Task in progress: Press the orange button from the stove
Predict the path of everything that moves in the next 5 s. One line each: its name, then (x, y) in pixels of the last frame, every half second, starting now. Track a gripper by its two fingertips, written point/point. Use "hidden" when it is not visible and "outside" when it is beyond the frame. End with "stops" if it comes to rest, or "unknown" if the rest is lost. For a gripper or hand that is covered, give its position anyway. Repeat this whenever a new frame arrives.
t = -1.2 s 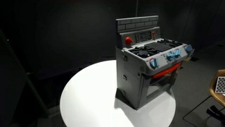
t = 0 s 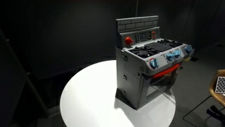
black robot gripper: outside (216, 23)/(224, 22) (209, 24)/(218, 23) (201, 26)/(211, 24) (192, 27)/(204, 25) (181, 28)/(192, 27) (170, 29)/(181, 29) (165, 31)/(174, 31) (159, 33)/(169, 32) (156, 33)/(166, 33) (155, 34)/(165, 33)

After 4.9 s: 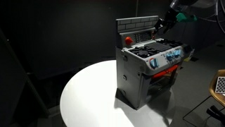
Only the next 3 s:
black robot gripper: (154, 34)/(164, 33) (160, 33)/(171, 33) (167, 33)/(177, 32) (175, 32)/(185, 32) (194, 29)/(204, 28) (207, 25)/(217, 23) outside

